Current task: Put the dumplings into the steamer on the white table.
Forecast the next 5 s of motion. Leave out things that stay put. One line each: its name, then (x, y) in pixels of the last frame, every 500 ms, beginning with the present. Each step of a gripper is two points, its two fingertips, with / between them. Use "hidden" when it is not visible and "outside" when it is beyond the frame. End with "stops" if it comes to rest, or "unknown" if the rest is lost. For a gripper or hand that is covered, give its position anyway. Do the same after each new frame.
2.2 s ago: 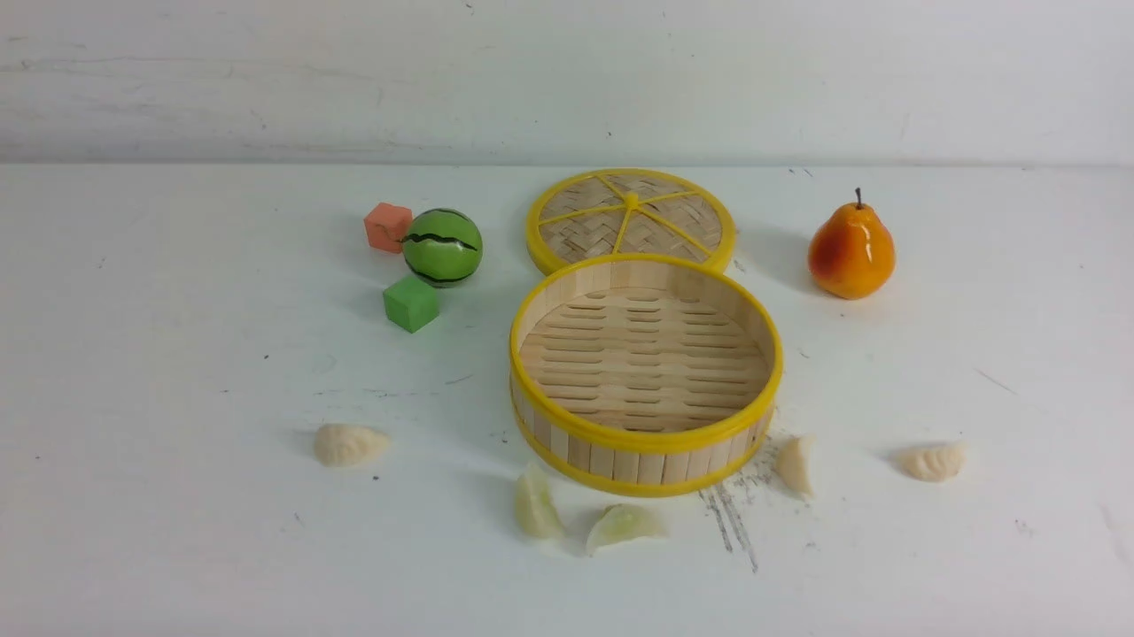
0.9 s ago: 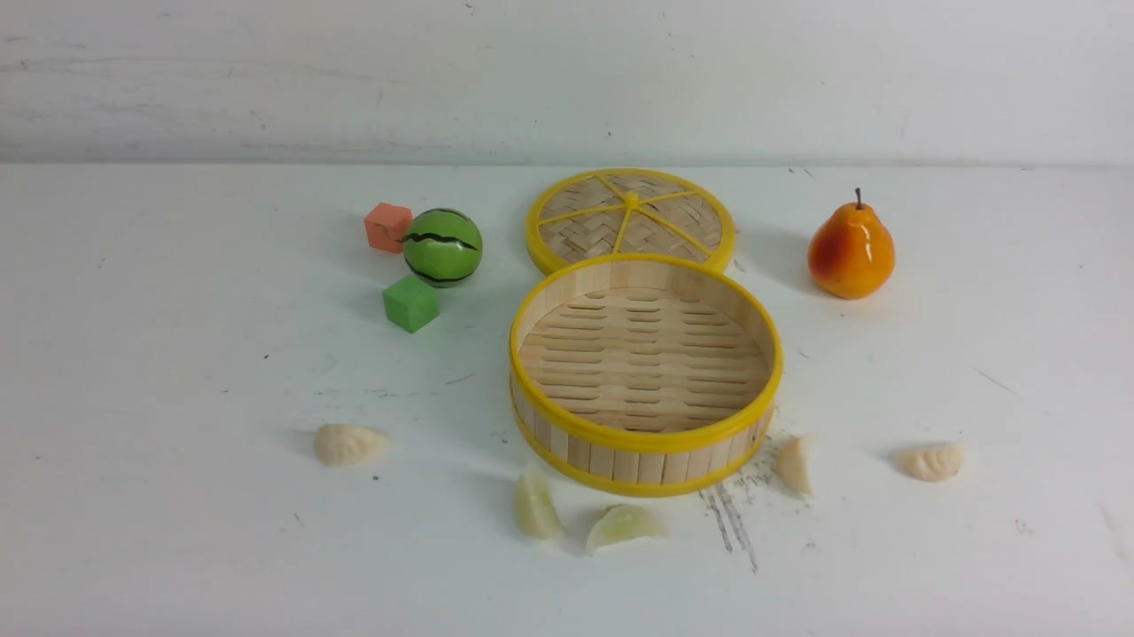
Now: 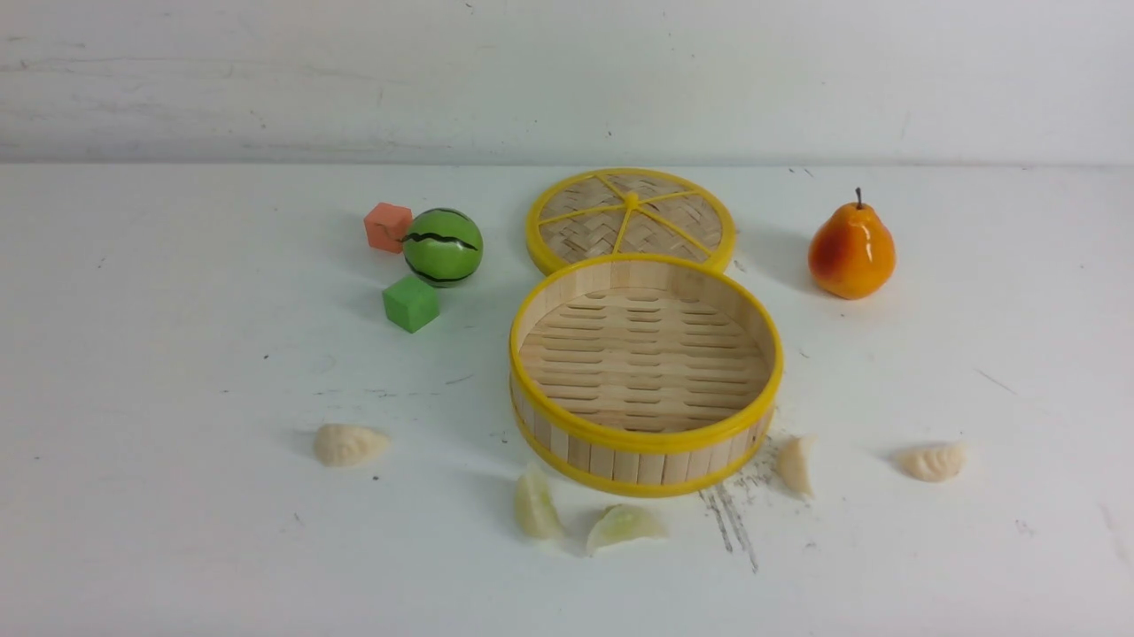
white dumpling: (351, 444) (351, 444) (351, 444) (351, 444) (351, 444) (351, 444) (351, 444) (353, 443) (356, 443) (460, 374) (614, 296)
robot's left gripper: outside outside (38, 633)/(32, 602) (77, 627)/(51, 592) outside outside/(54, 484) (257, 451)/(300, 453) (300, 436)/(366, 406) (329, 451)/(378, 412) (336, 385)/(375, 378) (617, 277)/(658, 282)
robot's right gripper: outside outside outside outside outside (958, 331)/(985, 325) (936, 635)/(962, 610) outside outside outside/(924, 628) outside

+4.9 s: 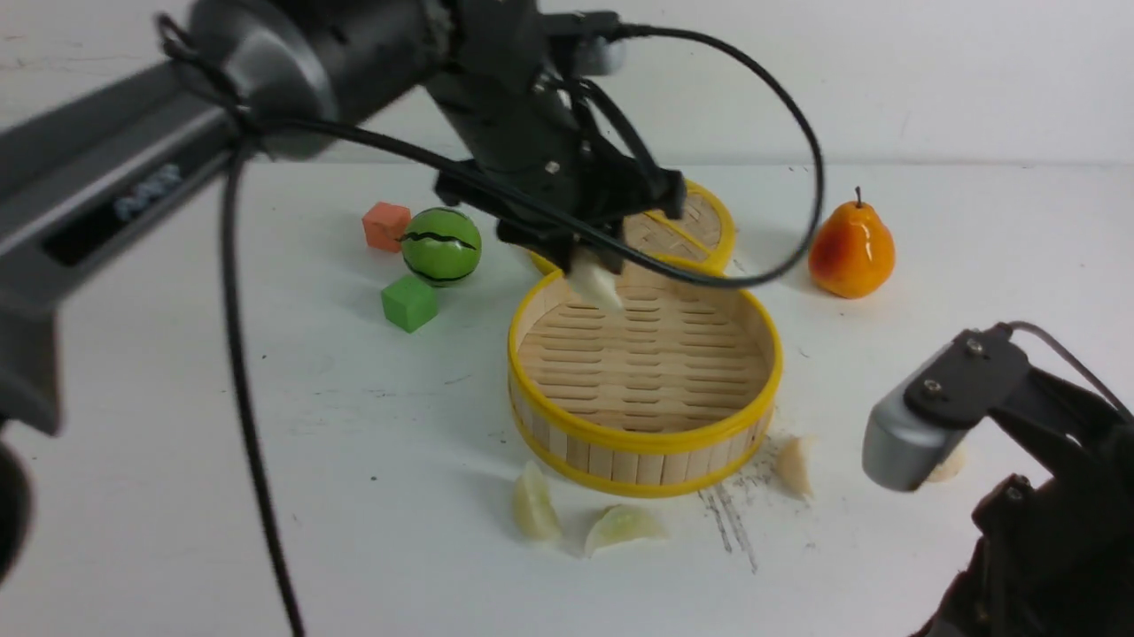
white dumpling: (594, 281) (674, 342) (670, 359) stops
pale green dumpling: (537, 506) (537, 506) (537, 506) (537, 506) (536, 507) (535, 508) (530, 513) (571, 285) (640, 326) (616, 346) (618, 345)
robot's left gripper: (570, 254)/(611, 257) (670, 321)/(704, 324) (630, 334)/(699, 341) (524, 245)/(603, 262) (433, 504)/(497, 506) (507, 505)/(562, 503) (517, 516)/(550, 516) (558, 269)/(596, 272) (633, 314)/(664, 317) (600, 331)/(653, 337) (577, 227)/(641, 252)
robot's right gripper: outside outside outside outside outside outside outside outside/(1082, 617) outside/(1086, 625) outside/(1103, 613) outside/(1100, 604)

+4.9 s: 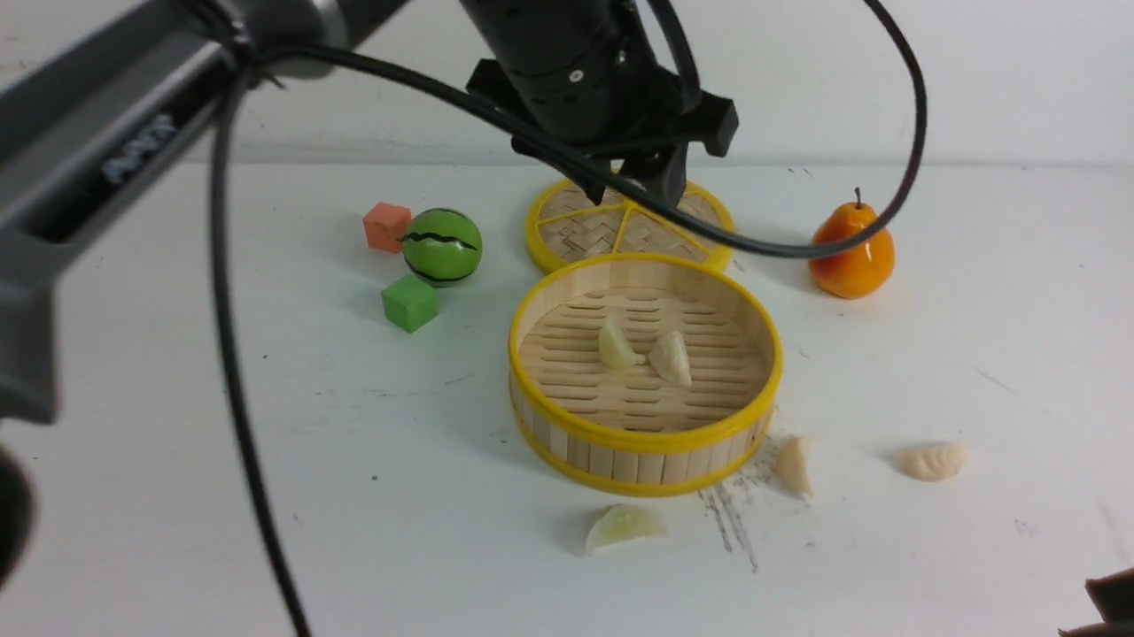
pale green dumpling: (624, 527) (624, 527) (624, 527) (616, 533) (618, 495) (622, 345) (586, 336) (584, 344) stops
robot's left gripper: (602, 176)/(669, 192) (558, 483)/(603, 525) (618, 507)/(662, 547) (608, 521)/(652, 553) (612, 536)/(633, 551) (601, 278)/(630, 283) (579, 335)/(602, 334) (531, 320)/(593, 322) (435, 124)/(435, 124) (202, 464)/(202, 464) (91, 580)/(91, 580)
robot's right gripper: outside/(1101, 608) outside/(1098, 596) outside/(1101, 600) outside outside outside outside (1046, 514)/(1082, 493) (952, 422)/(952, 422) (804, 448)/(858, 443) (785, 468)/(838, 465)

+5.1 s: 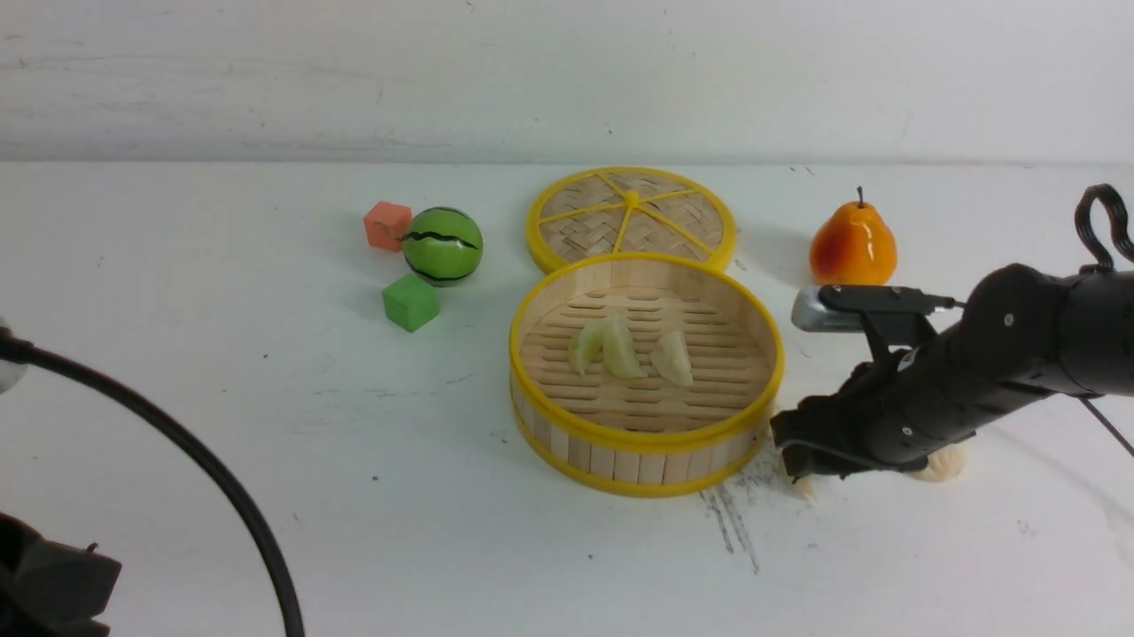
white dumpling: (799, 467) (801, 466) (805, 466) (818, 426) (722, 347) (622, 408) (610, 414) stops
white dumpling: (932, 462) (932, 462) (932, 462) (932, 462) (932, 462) (932, 462) (932, 462) (933, 461) (939, 458) (947, 400) (730, 362)
robot's left gripper: (90, 579)/(90, 579) (74, 569)/(74, 569) (63, 563)/(63, 563) (55, 570)/(56, 571) (56, 567)/(59, 568) (52, 570)/(58, 573) (51, 571)/(58, 574) (61, 556)/(72, 560) (56, 560)/(69, 565) (49, 568)/(63, 574) (45, 570)/(63, 577)
robot's right gripper: (789, 467)/(834, 465) (785, 450)/(823, 448) (775, 464)/(819, 462) (811, 443)/(834, 440) (642, 344)/(665, 336) (607, 412)/(646, 393) (896, 363)/(961, 345) (938, 433)/(1007, 440) (904, 457)/(966, 479) (946, 417)/(971, 421) (715, 359)/(736, 354)

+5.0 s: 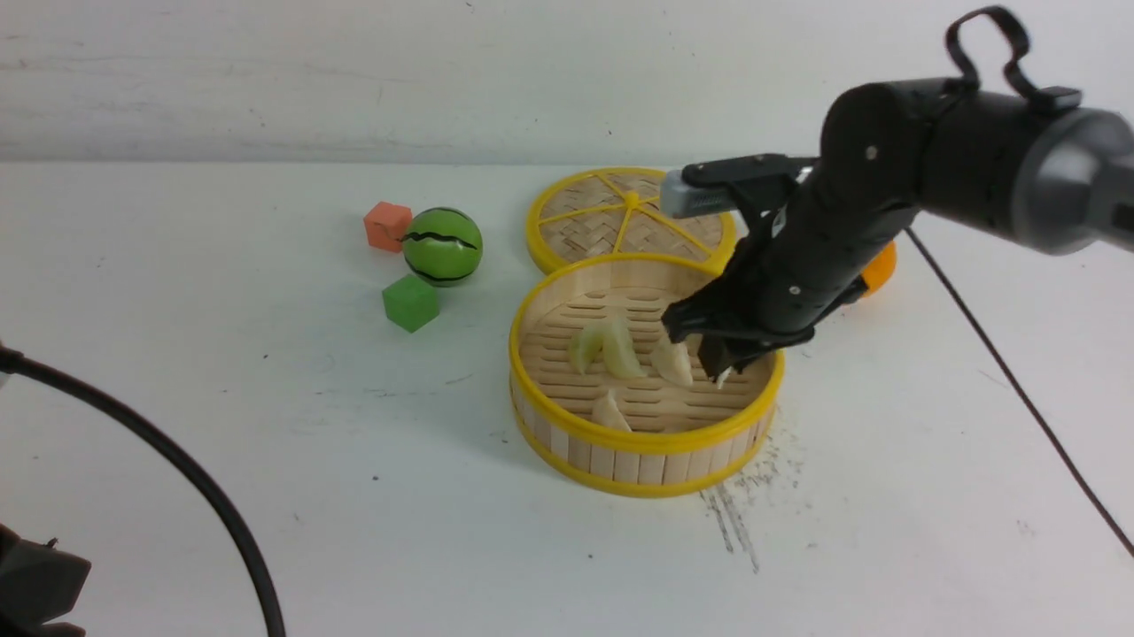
white dumpling: (714, 359) (673, 403) (663, 407) stops
robot's left gripper: (44, 572)/(62, 578) (31, 600)/(51, 608) outside outside stops
robot's right gripper: (709, 367)/(730, 361) (676, 405)/(722, 391) (762, 204)/(777, 198) (928, 197)/(928, 197) outside outside outside outside outside outside outside

